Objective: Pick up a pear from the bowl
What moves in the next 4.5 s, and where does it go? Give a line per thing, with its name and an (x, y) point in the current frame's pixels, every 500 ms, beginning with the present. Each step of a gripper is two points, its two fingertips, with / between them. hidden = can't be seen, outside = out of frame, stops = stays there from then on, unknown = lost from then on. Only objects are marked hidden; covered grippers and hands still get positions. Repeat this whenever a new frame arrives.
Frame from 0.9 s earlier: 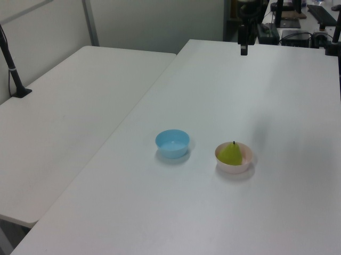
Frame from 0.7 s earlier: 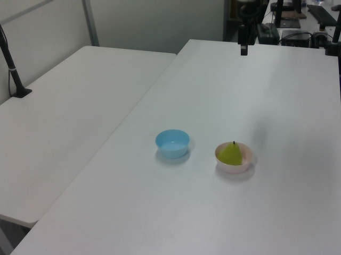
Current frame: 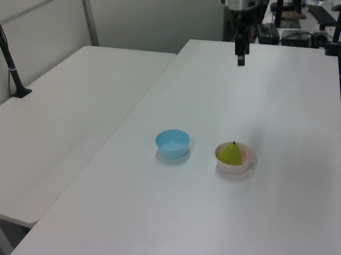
green pear: (231, 156) (231, 156) (231, 156) (230, 156) (228, 153) (226, 113) (222, 99) (220, 105) (220, 110) (220, 110)
gripper: (246, 54)/(242, 65) (239, 96)/(242, 110) (241, 136)/(247, 154) (228, 146)/(232, 163) (228, 150)/(231, 162) (227, 112)/(228, 123) (226, 83)/(224, 91) (221, 106)/(219, 114) (217, 90)/(214, 103) (243, 48)/(238, 60)

